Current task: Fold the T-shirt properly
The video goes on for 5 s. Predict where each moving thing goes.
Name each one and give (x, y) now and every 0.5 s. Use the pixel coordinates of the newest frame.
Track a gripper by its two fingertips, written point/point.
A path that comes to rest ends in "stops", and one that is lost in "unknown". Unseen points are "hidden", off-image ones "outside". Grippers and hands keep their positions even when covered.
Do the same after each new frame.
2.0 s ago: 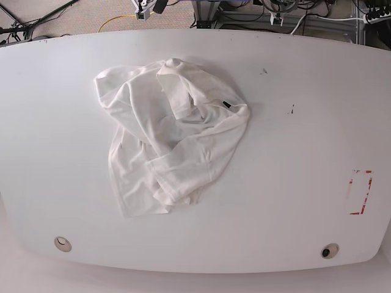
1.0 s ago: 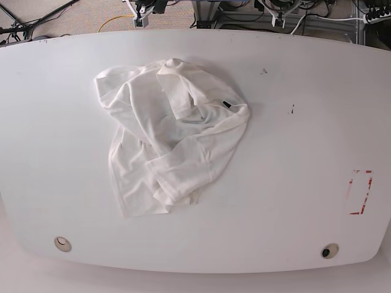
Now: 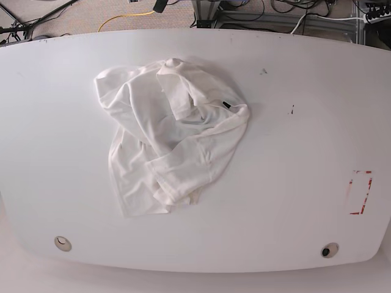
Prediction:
robot's left gripper: outside (316, 4)/outside (330, 21)/(305, 16) (335, 44)/(301, 37) (339, 59)/(301, 52) (343, 61)/(305, 55) (342, 61)/(305, 56) (346, 69)/(309, 65) (347, 79)/(310, 74) stops
robot's right gripper: outside outside outside (134, 28)/(129, 28) (143, 67)/(124, 72) (169, 73)/(152, 85) (177, 78)/(161, 91) (168, 79)/(152, 93) (170, 71)/(154, 84) (188, 68)/(175, 84) (198, 62)/(186, 78)

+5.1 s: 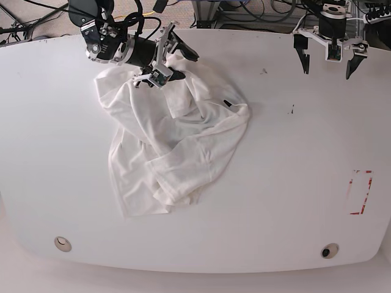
white printed T-shirt: (172, 136) (172, 136) (169, 148) (167, 169) (165, 190) (165, 196) (162, 197) (155, 200) (149, 208) (181, 217) (217, 248)
robot's left gripper: (346, 79)/(310, 75) (346, 79)/(310, 75) (347, 82)/(310, 77) (334, 98)/(298, 91) (296, 118)/(259, 107) (245, 134)/(212, 115) (214, 126)/(186, 103) (202, 131)/(187, 119) (217, 147)/(215, 147) (269, 217)/(267, 216) (336, 286)/(335, 285)
robot's right gripper: (197, 61)/(186, 77) (193, 75)/(191, 77) (198, 142)/(197, 144) (191, 220)/(189, 222) (161, 287)/(159, 288) (159, 291)/(157, 292) (154, 291)/(152, 292) outside outside outside outside

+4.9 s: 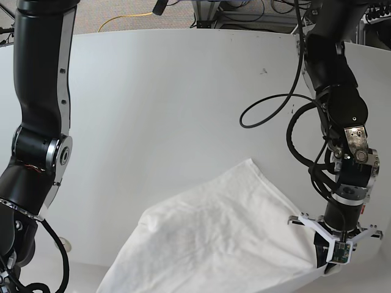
white printed T-shirt: (215, 244) (227, 266) (186, 227) (189, 184) (200, 143) (202, 140) (201, 135) (200, 129) (201, 129) (202, 128) (201, 121)
robot's left gripper: (321, 270)/(320, 270) outside (321, 230)/(320, 229) (306, 159)/(304, 159) (299, 91)/(298, 91) (305, 84)/(303, 84) (310, 86)/(309, 85) (311, 90)/(310, 89) (311, 90)/(310, 89) (311, 89)/(310, 88) (315, 90)/(314, 89)
robot's right gripper: outside outside (77, 253)/(75, 254) (86, 168)/(85, 169) (97, 98)/(95, 98) (97, 89)/(95, 89) (72, 87)/(56, 79) (84, 69)/(70, 64) (105, 69)/(93, 64) (109, 57)/(102, 54) (103, 45)/(102, 45)

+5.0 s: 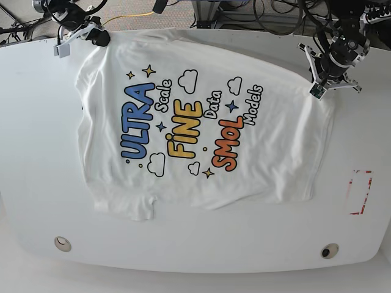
white printed T-shirt: (201, 121) (199, 118) (199, 130) (195, 140) (190, 146) (189, 147) (188, 147) (188, 147) (189, 147) (190, 141) (197, 119)
robot's left gripper: (315, 90)/(314, 89) (317, 88)/(316, 87) (320, 121)/(319, 120) (319, 146)/(318, 146) (314, 155)/(313, 155) (333, 174)/(309, 157) (341, 160)/(317, 143) (326, 146)/(303, 131) (322, 148)/(299, 135) (319, 128)/(312, 125) (330, 94)/(324, 90)
robot's right gripper: (103, 45)/(102, 45) (95, 48)/(95, 48) (93, 67)/(92, 67) (88, 93)/(87, 93) (79, 107)/(79, 106) (77, 105)/(70, 101) (66, 107)/(58, 104) (69, 92)/(51, 86) (72, 101)/(58, 93) (75, 92)/(74, 92) (68, 80)/(66, 80)

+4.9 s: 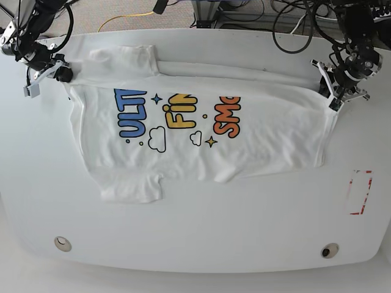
white printed T-shirt: (195, 120) (203, 113) (205, 112) (205, 112) (205, 112) (205, 113) (205, 115) (202, 115) stops
robot's left gripper: (328, 102)/(322, 98) (333, 81)/(327, 77) (333, 80)/(328, 76) (334, 85)/(328, 81) (335, 84)/(329, 80) (335, 83)/(329, 79) (338, 84)/(332, 80) (340, 86)/(334, 82) (354, 112)/(332, 98) outside/(373, 128) outside/(374, 132)
robot's right gripper: (67, 81)/(65, 81) (76, 84)/(59, 83) (95, 54)/(82, 52) (108, 51)/(93, 49) (119, 49)/(113, 48) (117, 50)/(117, 50) (107, 87)/(106, 87) (93, 93)/(90, 93) (83, 90)/(65, 90) (77, 109)/(57, 110) (79, 150)/(58, 151)

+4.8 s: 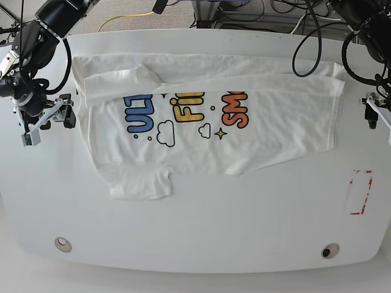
white printed T-shirt: (201, 115) (201, 115) (201, 115) (201, 115) (201, 115) (201, 115) (201, 116) (203, 118) (206, 118) (208, 107) (211, 97)
robot's left gripper: outside/(375, 131) outside/(373, 131) outside/(372, 126) outside/(373, 125) (381, 138)/(353, 135) (350, 150)/(325, 150) (325, 157)/(305, 155) (315, 155)/(314, 155) (331, 164)/(330, 163) (334, 144)/(333, 144) (339, 128)/(338, 127)
robot's right gripper: (71, 128)/(50, 129) (90, 160)/(71, 158) (103, 170)/(85, 168) (103, 168)/(95, 167) (106, 168)/(105, 168) (105, 166)/(104, 166) (105, 165)/(104, 165) (99, 169)/(98, 169) (83, 170)/(82, 171) (71, 137)/(69, 137) (78, 105)/(77, 105)

